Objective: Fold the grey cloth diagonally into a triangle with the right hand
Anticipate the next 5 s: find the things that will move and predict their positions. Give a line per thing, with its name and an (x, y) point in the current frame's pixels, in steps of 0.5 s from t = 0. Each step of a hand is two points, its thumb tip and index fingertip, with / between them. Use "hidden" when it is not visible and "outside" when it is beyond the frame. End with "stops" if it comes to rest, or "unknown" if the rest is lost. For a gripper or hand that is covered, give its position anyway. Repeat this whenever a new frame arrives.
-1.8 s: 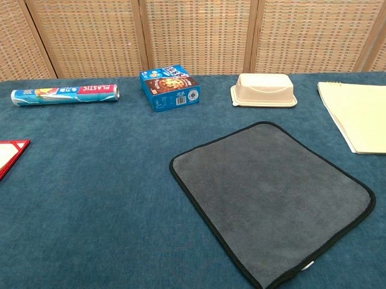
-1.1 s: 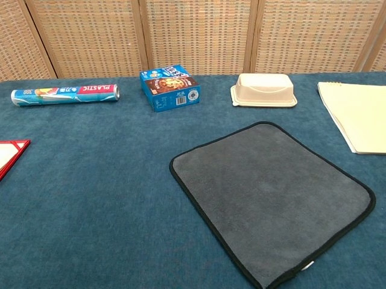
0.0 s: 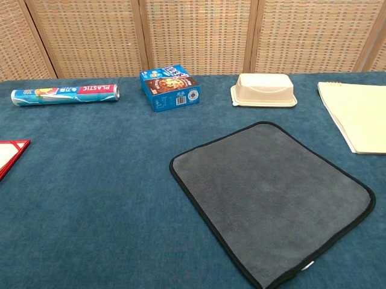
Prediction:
right robot hand: outside (385, 244)/(378, 132) (356, 266)/(336, 155) (327, 279)/(301, 173) (316, 285)/(292, 181) (304, 288)/(280, 194) (292, 288)/(266, 204) (282, 288)/(256, 205) (274, 286)/(252, 201) (271, 285)/(253, 204) (268, 281)/(255, 216)

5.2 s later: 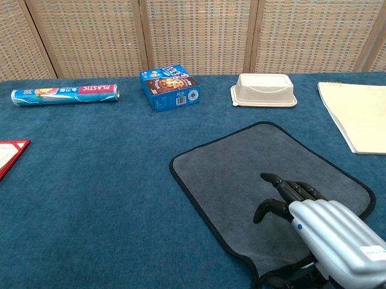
grey cloth with green underside: (269, 196) (269, 195) (269, 192) (269, 191) (269, 186) (269, 179) (268, 172) (267, 166) (266, 159) (265, 154) (265, 150)
right robot hand: (265, 278)/(256, 222) (265, 265)/(259, 226) (265, 252)/(263, 231) (266, 243)/(266, 232) (266, 225)/(268, 216) (260, 197)/(262, 187) (249, 166)/(252, 157) (246, 143)/(249, 135) (246, 122)/(248, 116) (246, 115)/(248, 109) (258, 108)/(259, 102)

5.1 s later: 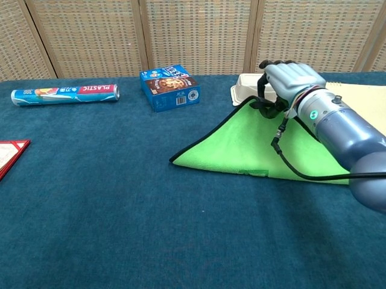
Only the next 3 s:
right robot hand: (260, 107)/(262, 101) (269, 117)/(270, 110) (272, 123)/(273, 114) (272, 129)/(265, 100) (277, 131)/(267, 97) (310, 138)/(295, 92) (350, 145)/(329, 83)

